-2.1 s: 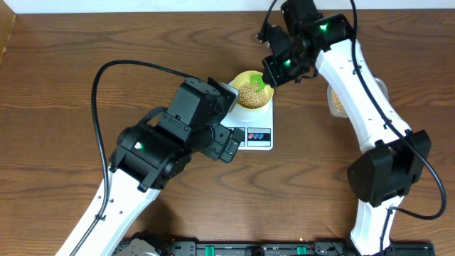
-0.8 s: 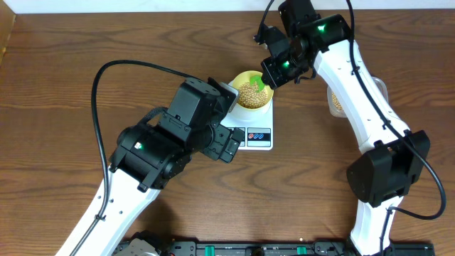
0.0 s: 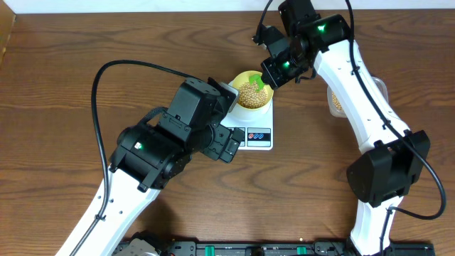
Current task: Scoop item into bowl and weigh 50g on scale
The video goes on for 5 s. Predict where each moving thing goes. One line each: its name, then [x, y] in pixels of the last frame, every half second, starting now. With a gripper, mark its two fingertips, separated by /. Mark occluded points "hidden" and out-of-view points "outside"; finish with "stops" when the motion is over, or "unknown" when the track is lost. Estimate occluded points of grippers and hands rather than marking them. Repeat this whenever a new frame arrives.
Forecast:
green plastic scoop: [260, 80] [259, 80] [259, 80] [259, 80] [261, 78] [264, 72] [279, 64] [325, 70] [363, 80] [356, 91] [368, 93]
robot's right gripper: [265, 79]/[265, 79] [265, 79]/[265, 79] [264, 78]/[264, 78] [264, 78]/[264, 78] [266, 77]/[266, 77] [273, 67]/[273, 67] [288, 61]/[288, 61] [361, 65]/[361, 65] [379, 77]/[379, 77] [358, 87]/[358, 87] [371, 86]/[371, 86]

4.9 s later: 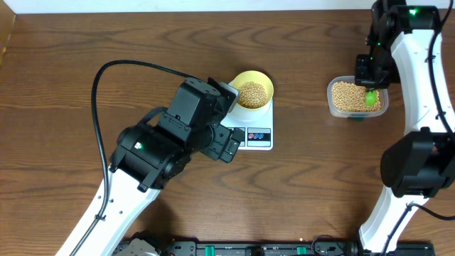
green plastic scoop: [370, 95] [360, 86] [354, 100] stops
robot's right gripper: [370, 88]/[370, 88] [357, 80]/[357, 80] [350, 95]/[350, 95] [349, 100]/[356, 100] [344, 63]/[386, 63] [367, 86]/[425, 86] [378, 147]/[431, 150] [385, 159]/[429, 175] [375, 144]/[412, 163] [370, 146]/[408, 162] [354, 150]/[391, 161]

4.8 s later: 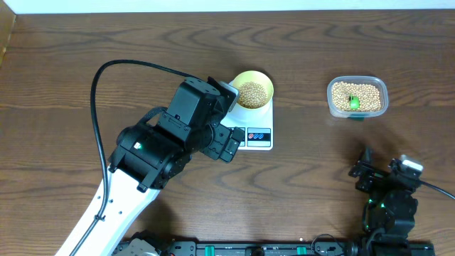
robot's left gripper: [204, 112]/[239, 133] [204, 112]/[239, 134] [204, 112]/[239, 134] [204, 112]/[239, 134] [204, 112]/[239, 134] [204, 112]/[239, 134] [203, 113]/[238, 135] [104, 118]/[155, 125] [121, 138]/[167, 148] [149, 138]/[187, 151] [159, 139]/[193, 153]
robot's right gripper: [366, 148]/[403, 162] [348, 155]/[385, 162] [339, 151]/[375, 154] [344, 141]/[383, 142] stops

